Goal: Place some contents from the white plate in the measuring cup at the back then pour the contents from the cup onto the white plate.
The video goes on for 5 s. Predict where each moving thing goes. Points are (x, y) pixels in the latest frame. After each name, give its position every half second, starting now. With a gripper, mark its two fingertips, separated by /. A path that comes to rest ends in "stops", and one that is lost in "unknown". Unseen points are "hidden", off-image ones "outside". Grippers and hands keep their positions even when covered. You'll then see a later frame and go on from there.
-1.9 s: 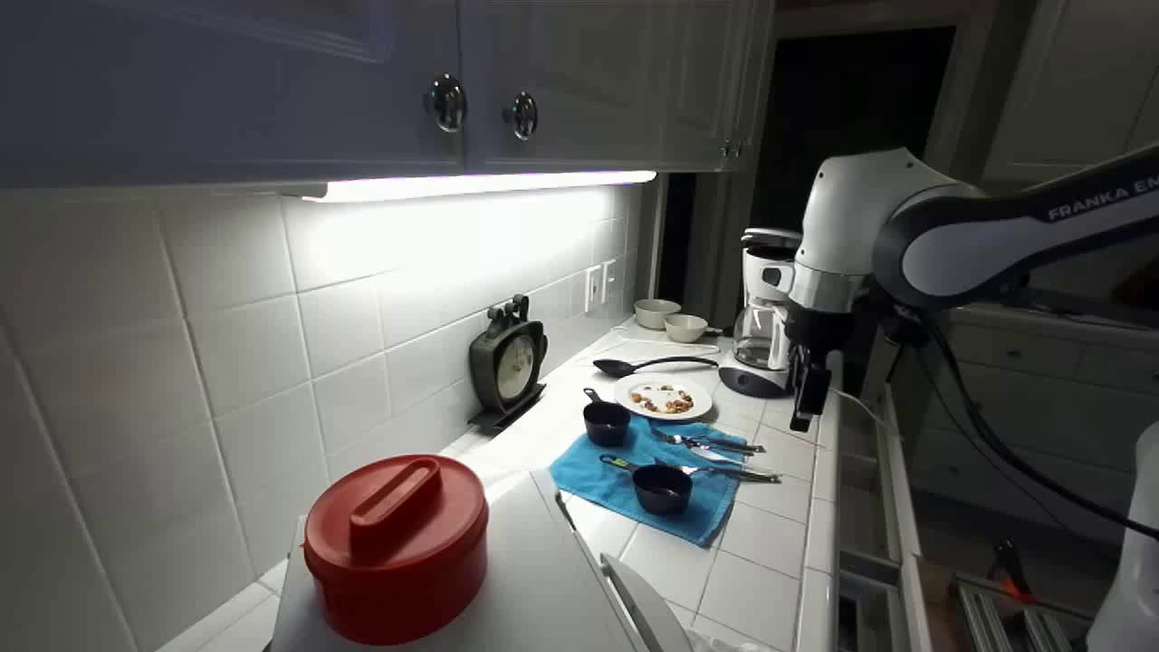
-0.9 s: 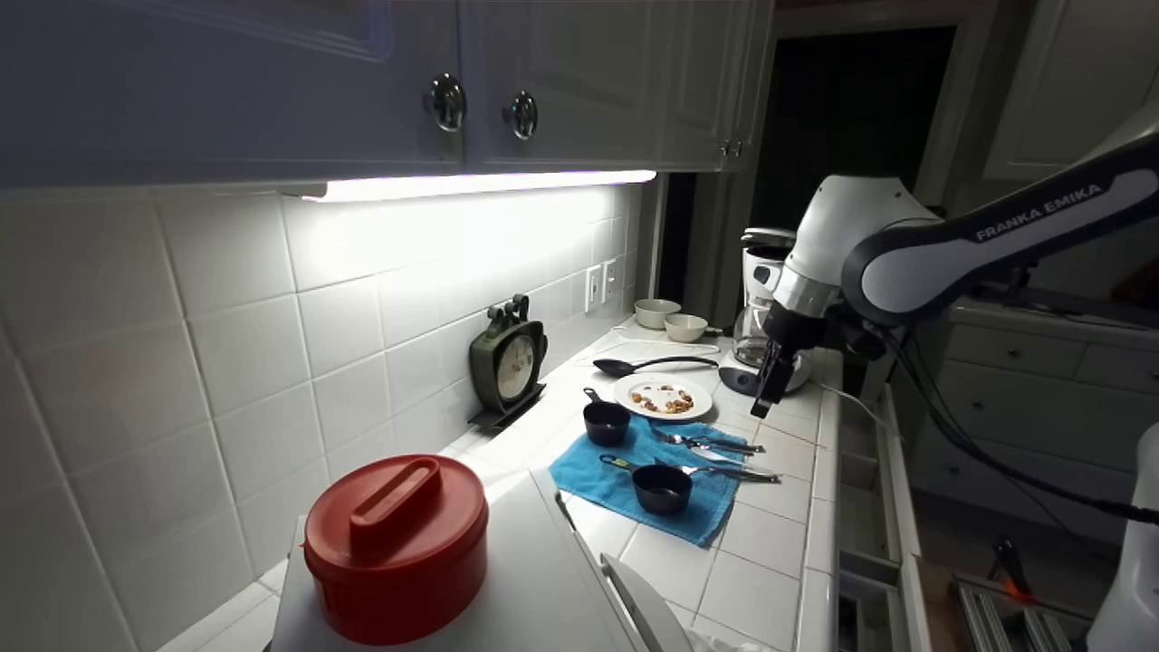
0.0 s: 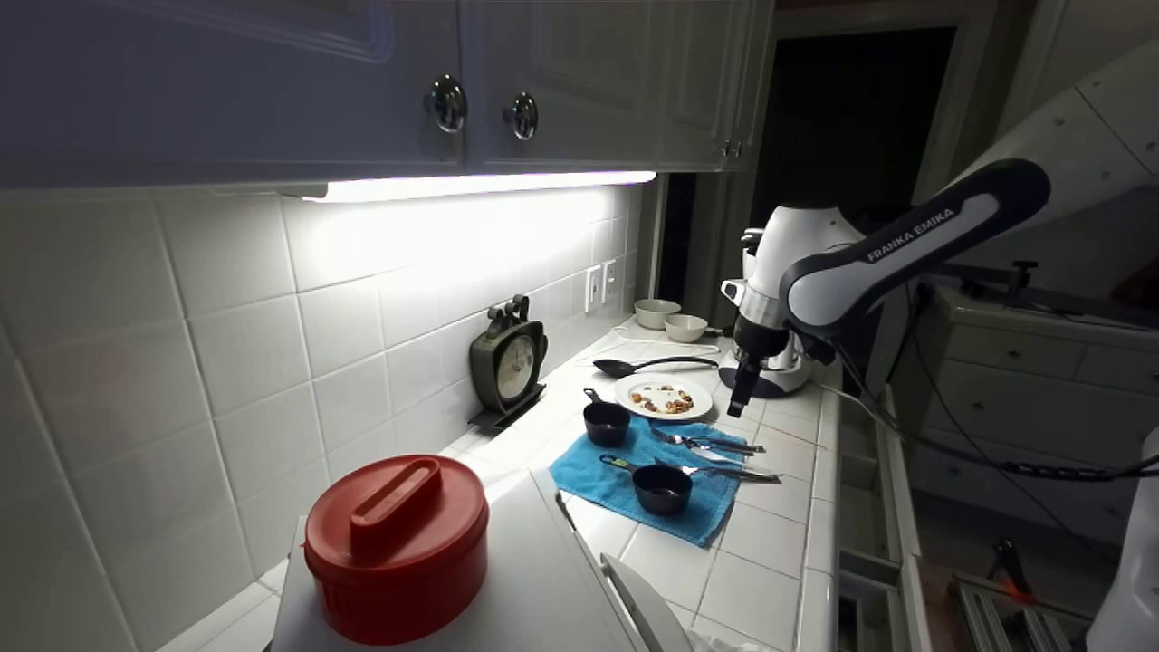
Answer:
small food pieces: (661, 402) (661, 402) (661, 402) (661, 402) (661, 402) (661, 402) (659, 402) (639, 385) (618, 397) hidden hidden
gripper: (741, 386)/(734, 413) (735, 382)/(727, 407) (716, 383)/(704, 405) (695, 386)/(679, 405) (685, 395)/(669, 410) (671, 399)/(664, 405) (662, 398)/(659, 400) (641, 382)/(639, 384) (619, 394)/(618, 396) (607, 407)/(604, 411) (631, 383)/(621, 397)

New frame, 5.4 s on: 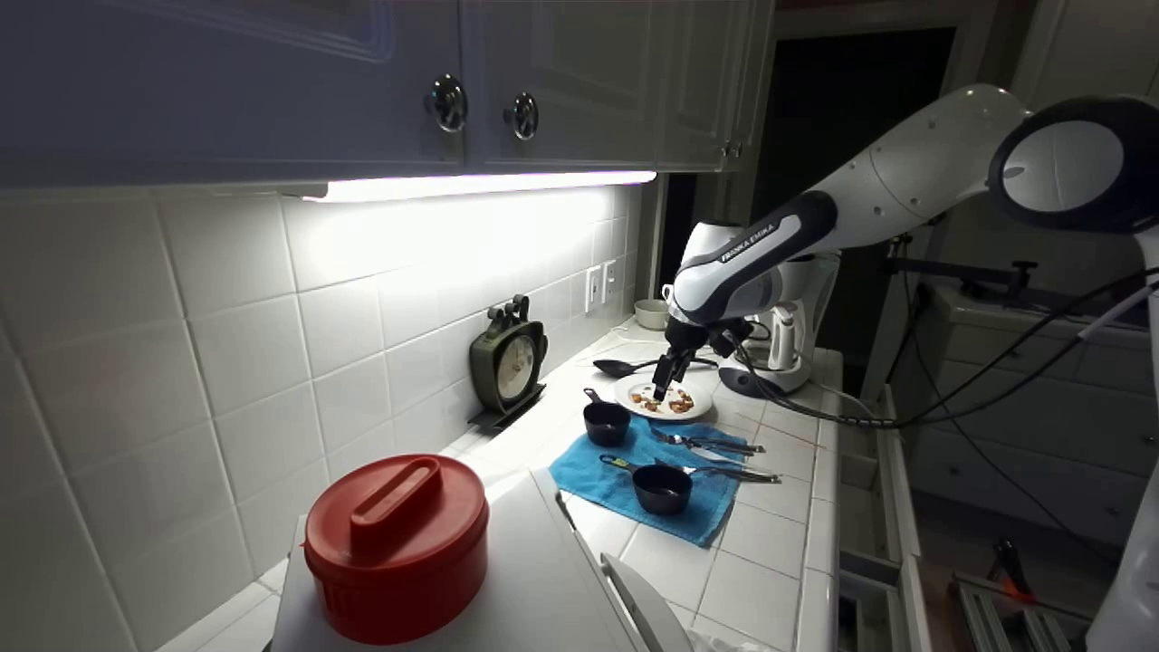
gripper: (676, 380)/(659, 398) (690, 399)/(668, 415) (689, 395)/(664, 410) (686, 396)/(663, 409) (676, 400)/(667, 405) (672, 399)/(670, 401) (653, 385)/(651, 386) (628, 386)/(627, 387) (616, 406)/(614, 409) (619, 390)/(607, 401) (617, 380)/(598, 394)

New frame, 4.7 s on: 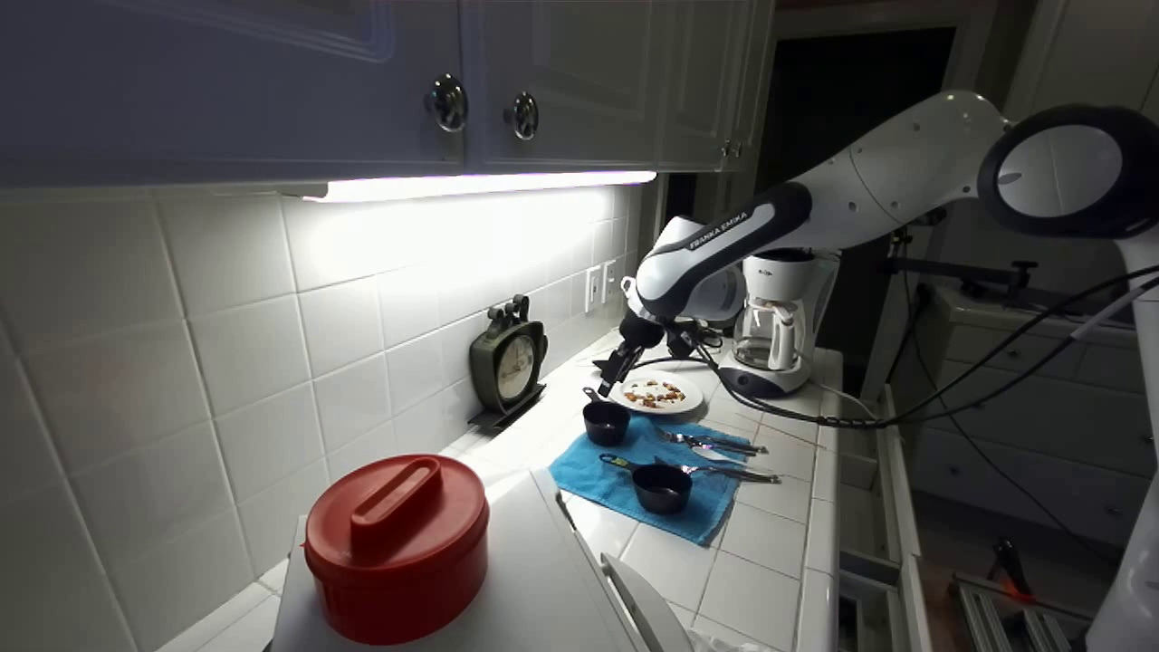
gripper: (619, 381)/(604, 395) (615, 383)/(593, 395) (605, 384)/(580, 394) (596, 392)/(577, 398) (588, 398)/(584, 399) (589, 396)/(589, 396) (592, 391)/(583, 393) (595, 386)/(572, 394) (589, 403)/(568, 411) (583, 411)/(575, 414) (589, 410)/(582, 412)

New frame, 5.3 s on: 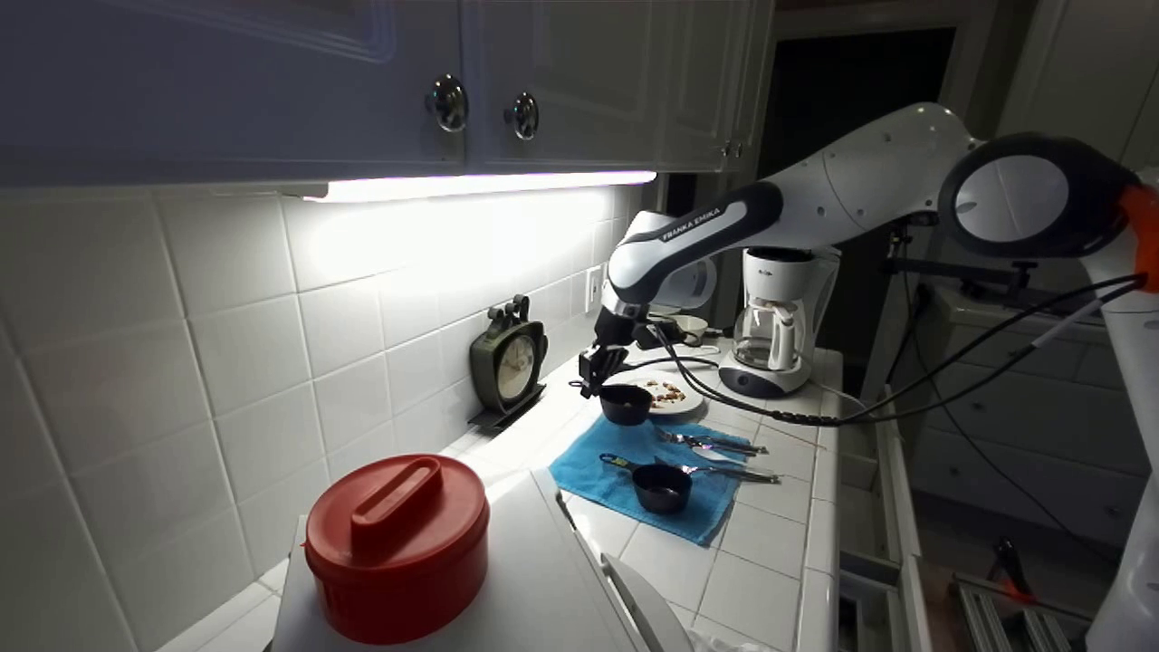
black measuring cup: (623, 402) (635, 387) (650, 374) (665, 363) (669, 352) (666, 346) (665, 348) (668, 334) (664, 330) (661, 325) (663, 313)
gripper: (594, 394)/(587, 396) (603, 371)/(597, 375) (620, 365)/(615, 370) (635, 349)/(630, 355) (643, 335)/(638, 341) (639, 321)/(633, 326) (637, 332)/(631, 338) (644, 312)/(637, 318) (640, 306)/(633, 312) (639, 300)/(632, 306) (642, 286)/(634, 291)

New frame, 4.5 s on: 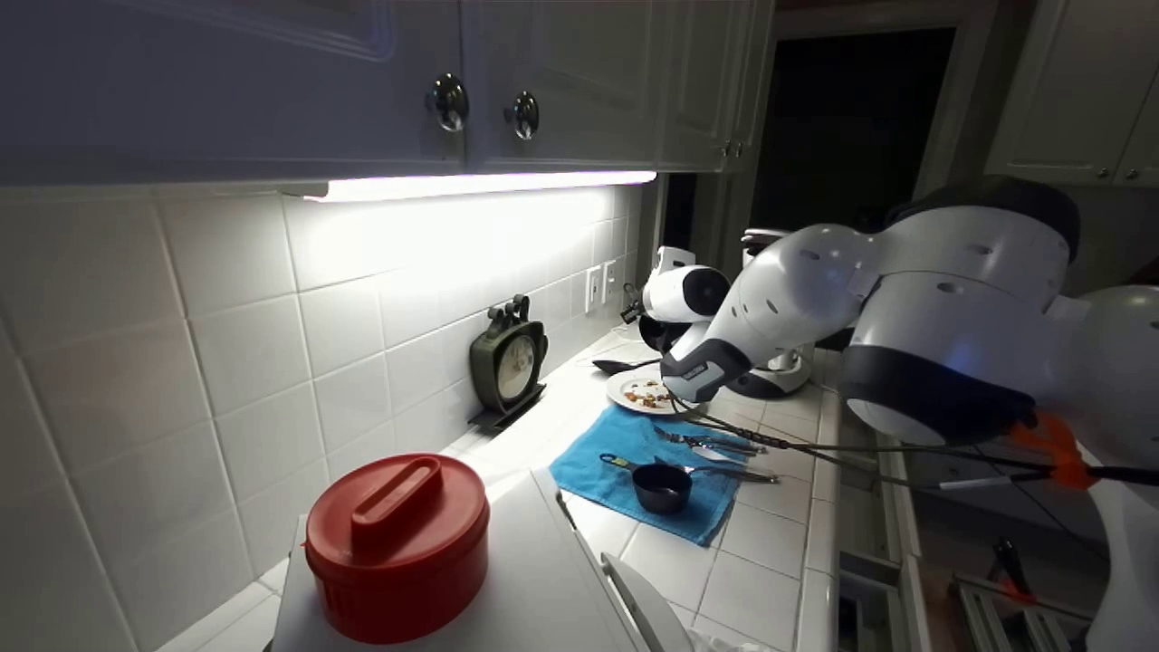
black measuring cup: (661, 324) (663, 313) (663, 304) (664, 299) (665, 294) (666, 286) (669, 281) stops
gripper: (639, 299)/(632, 305) (642, 285)/(634, 290) (646, 274)/(637, 279) (650, 270)/(641, 275) (650, 263)/(641, 269) (649, 255)/(640, 261) (650, 251)/(641, 257) (651, 252)/(642, 258) (652, 253)/(643, 259) (653, 255)/(644, 261) (656, 261)/(647, 267)

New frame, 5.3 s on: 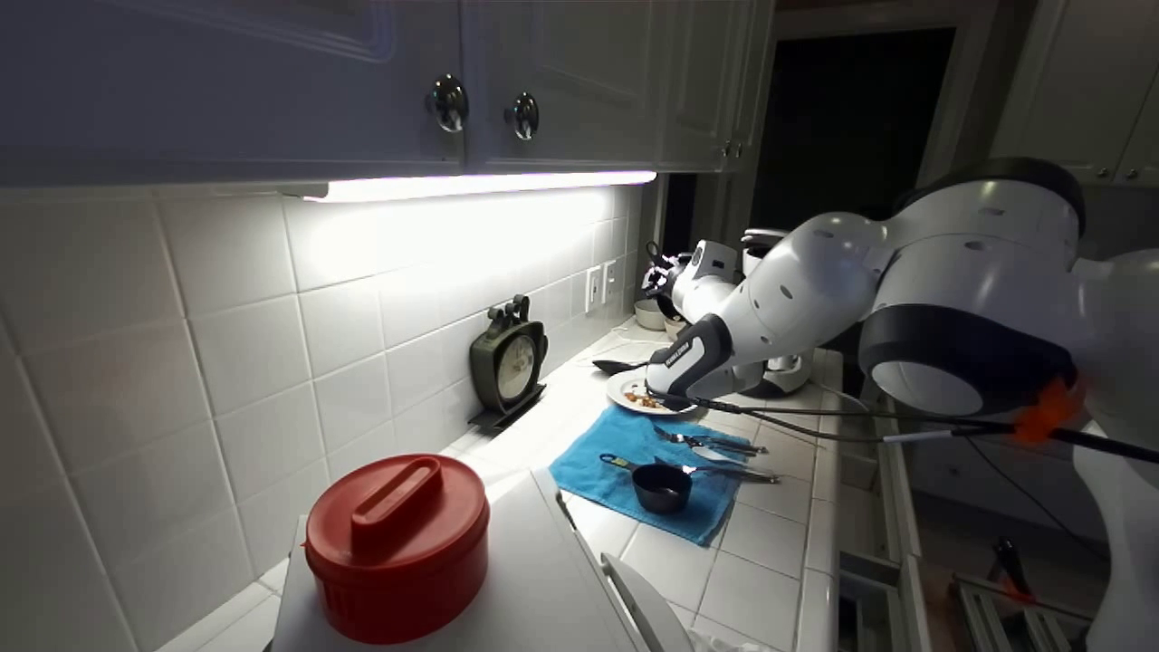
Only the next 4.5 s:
black measuring cup: (679, 281) (672, 283) (668, 283) (667, 286) (662, 293) (655, 307) (646, 325) (636, 345) (627, 367) (618, 388)
gripper: (660, 260)/(651, 265) (651, 258)/(642, 263) (652, 259)/(642, 265) (647, 259)/(638, 265) (644, 262)/(635, 268) (639, 272)/(631, 278) (627, 298)/(620, 304) (613, 320)/(607, 326) (594, 344)/(588, 350) (583, 371)/(579, 377)

